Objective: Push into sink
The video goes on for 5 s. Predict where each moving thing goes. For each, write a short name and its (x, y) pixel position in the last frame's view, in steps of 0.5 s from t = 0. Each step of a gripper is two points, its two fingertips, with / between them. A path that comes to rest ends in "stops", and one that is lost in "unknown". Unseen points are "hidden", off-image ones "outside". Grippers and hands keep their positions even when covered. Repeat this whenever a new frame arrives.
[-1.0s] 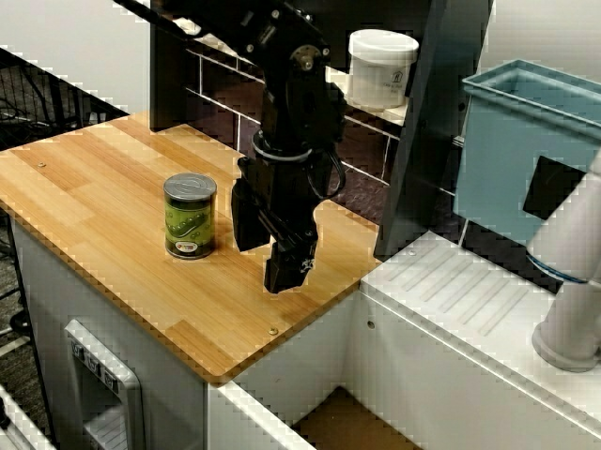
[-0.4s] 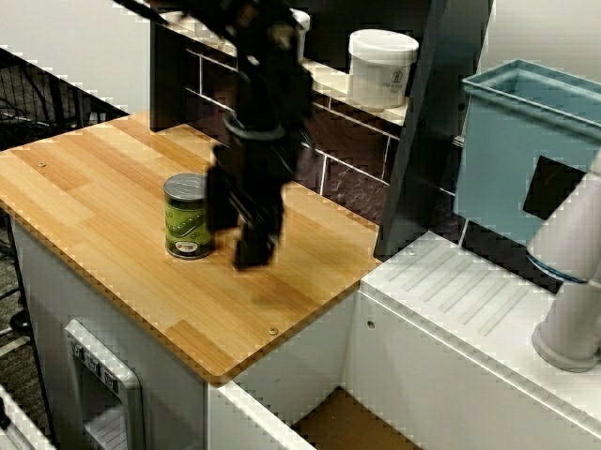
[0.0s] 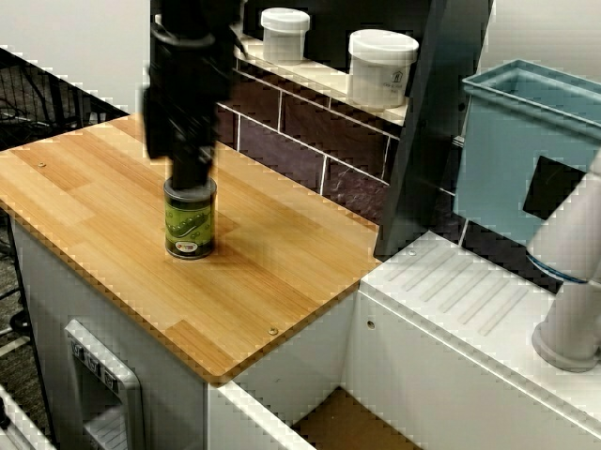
green tin can: (190, 216) (190, 216) (190, 216) (190, 216) (192, 217) (216, 245) (241, 273) (285, 322) (342, 385) (387, 436) (388, 435)
black robot gripper: (161, 156)/(190, 187) (119, 143)/(150, 171) (77, 130)/(110, 156) (96, 176)/(126, 205) (129, 192)/(158, 221) (147, 211)/(178, 242) (166, 230)/(198, 263) (187, 248)/(222, 285) (210, 265)/(247, 306) (228, 279)/(267, 323) (228, 279)/(267, 323)

